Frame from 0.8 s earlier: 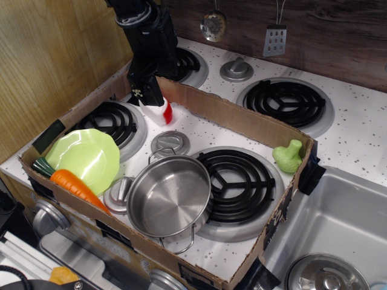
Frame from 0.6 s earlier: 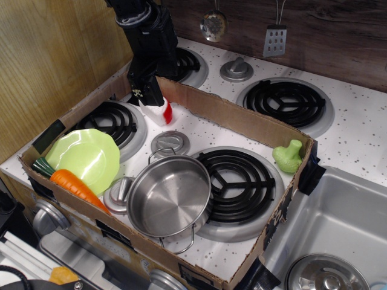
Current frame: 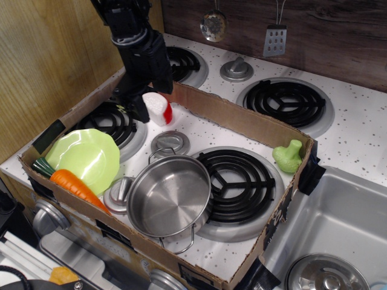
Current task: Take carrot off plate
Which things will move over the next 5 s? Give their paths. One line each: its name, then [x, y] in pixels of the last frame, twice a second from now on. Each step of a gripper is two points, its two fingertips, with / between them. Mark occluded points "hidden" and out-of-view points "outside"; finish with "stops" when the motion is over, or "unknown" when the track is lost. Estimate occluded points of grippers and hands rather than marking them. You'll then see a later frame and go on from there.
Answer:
orange toy carrot: [73, 186] [73, 186] [73, 186] [73, 186] [74, 185] [78, 184] [79, 178] [74, 164] [69, 150] [78, 124] [113, 117]
light green plate: [83, 162] [83, 162] [83, 162] [83, 162] [84, 161] [88, 159] [91, 157] stops
black robot gripper: [144, 121]/[168, 93] [105, 137]/[136, 111] [73, 153]/[109, 127] [55, 171]/[92, 142] [56, 181]/[92, 151] [60, 185]/[95, 157] [60, 183]/[93, 157] [53, 169]/[85, 147] [46, 156]/[76, 137] [57, 129]/[83, 112] [92, 122]/[117, 105]

